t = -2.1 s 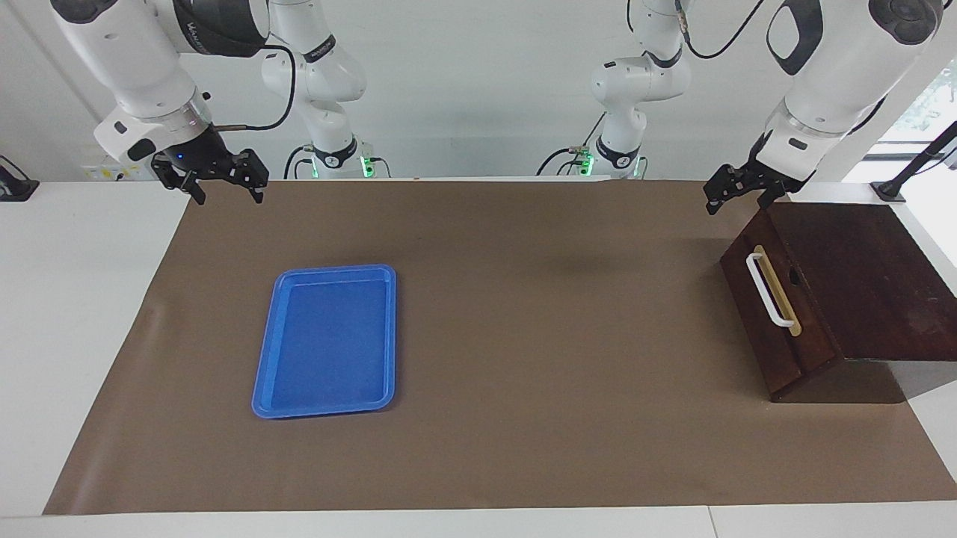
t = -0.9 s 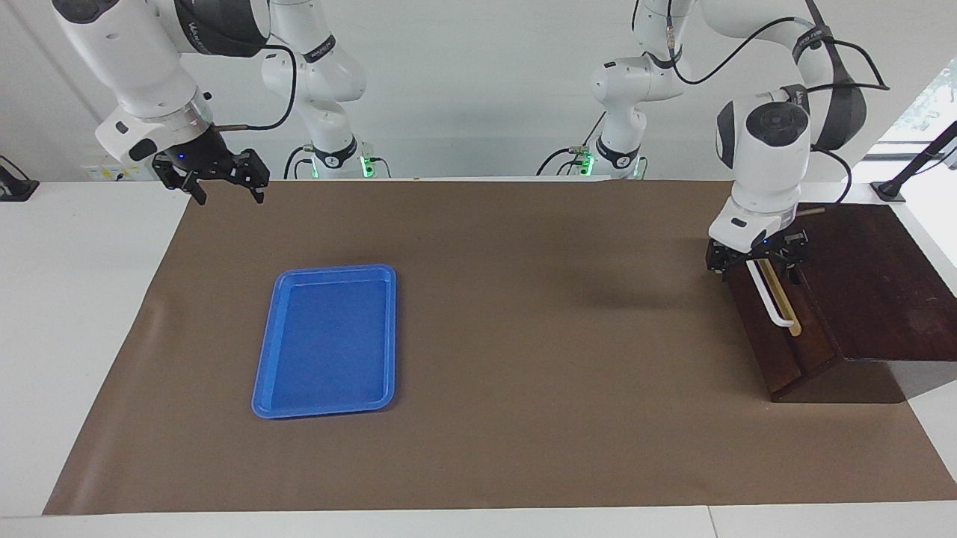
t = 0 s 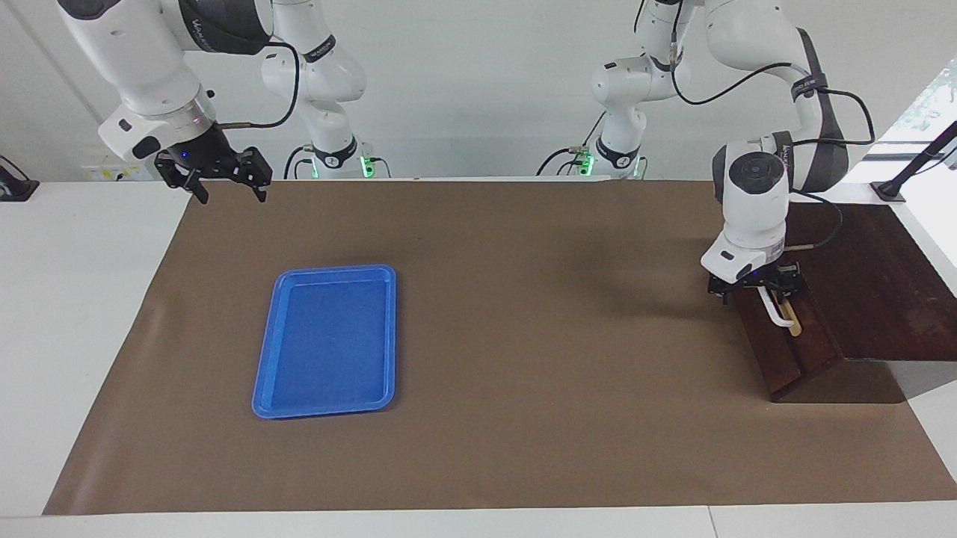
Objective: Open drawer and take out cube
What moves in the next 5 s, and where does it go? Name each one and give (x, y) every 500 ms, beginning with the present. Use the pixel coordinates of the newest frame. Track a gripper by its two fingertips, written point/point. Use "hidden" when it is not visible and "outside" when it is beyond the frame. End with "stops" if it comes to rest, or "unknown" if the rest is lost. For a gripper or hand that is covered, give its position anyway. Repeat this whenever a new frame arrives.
wooden drawer with white handle: (830, 296) (817, 296) (750, 296) stops
robot's left gripper: (729, 301)/(779, 300) (709, 309)/(758, 307) (630, 307)/(675, 302) (643, 295)/(689, 284) (742, 296)/(767, 264) (763, 310)/(761, 274) (765, 301)/(761, 265) (758, 303)/(755, 267) (750, 306)/(750, 271) (750, 303)/(752, 278) (757, 294)/(761, 273)
robot's right gripper: (206, 199)/(260, 198) (206, 199)/(260, 198) (208, 200)/(262, 197) (206, 200)/(260, 197) (206, 200)/(260, 197) (207, 200)/(261, 196) (211, 201)/(265, 197) (280, 212)/(322, 217) (365, 224)/(397, 241) (387, 232)/(414, 255) (396, 230)/(420, 255)

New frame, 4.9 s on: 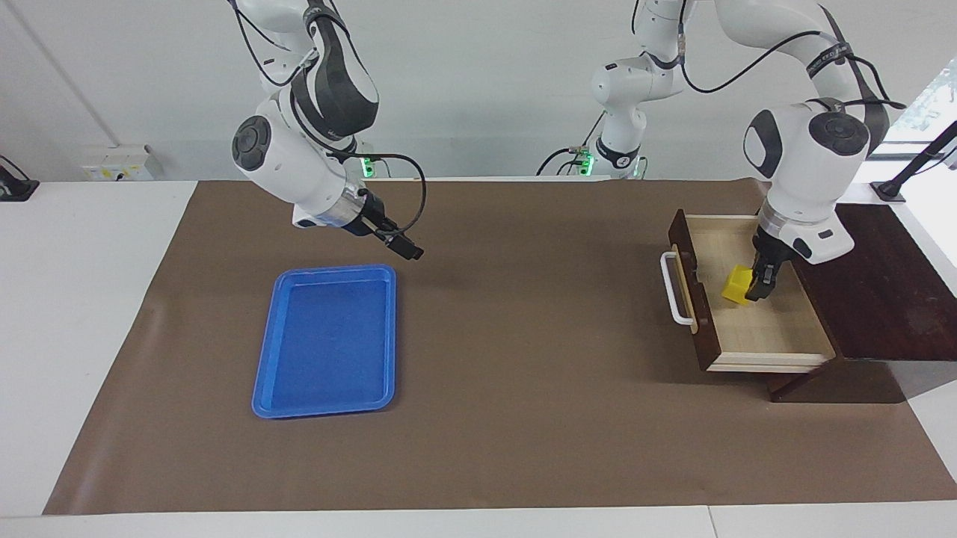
wooden drawer with white handle: (746, 296) (746, 296) (746, 296) (746, 296) (746, 296) (746, 296) (746, 296) (746, 296) (762, 296) (796, 296) (823, 296)
yellow cube: (742, 284) (710, 270) (612, 271) (540, 262) (530, 257) (527, 256) (529, 255) (498, 271) (436, 293) (385, 295) (352, 295)
robot's left gripper: (754, 297)/(757, 277) (736, 284)/(738, 261) (619, 285)/(613, 263) (556, 272)/(547, 251) (545, 268)/(533, 249) (543, 265)/(532, 245) (545, 264)/(533, 245) (598, 285)/(581, 251) (679, 304)/(670, 267) (745, 303)/(733, 266) (781, 300)/(768, 264)
robot's right gripper: (394, 230)/(419, 255) (414, 232)/(432, 262) (466, 241)/(479, 275) (500, 252)/(511, 288) (513, 246)/(526, 282) (519, 248)/(530, 277) (524, 253)/(532, 274) (517, 260)/(524, 281) (412, 302)/(412, 326) (359, 305)/(360, 326) (354, 292)/(356, 313)

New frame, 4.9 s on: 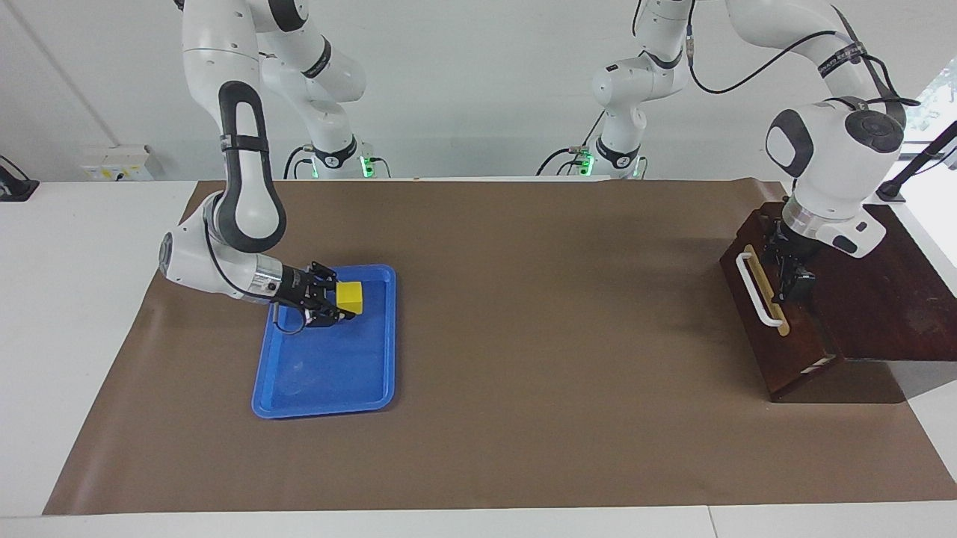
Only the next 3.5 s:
robot's left gripper: (781, 300)/(768, 264) (793, 299)/(778, 263) (780, 303)/(767, 267) (767, 256)/(788, 225) (721, 222)/(764, 207) (701, 209)/(747, 201) (701, 200)/(747, 193) (701, 199)/(748, 194)
robot's right gripper: (351, 295)/(353, 316) (362, 288)/(364, 308) (359, 280)/(363, 312) (352, 277)/(359, 308) (314, 252)/(336, 276) (256, 237)/(307, 235) (223, 206)/(280, 196) (220, 212)/(275, 203)

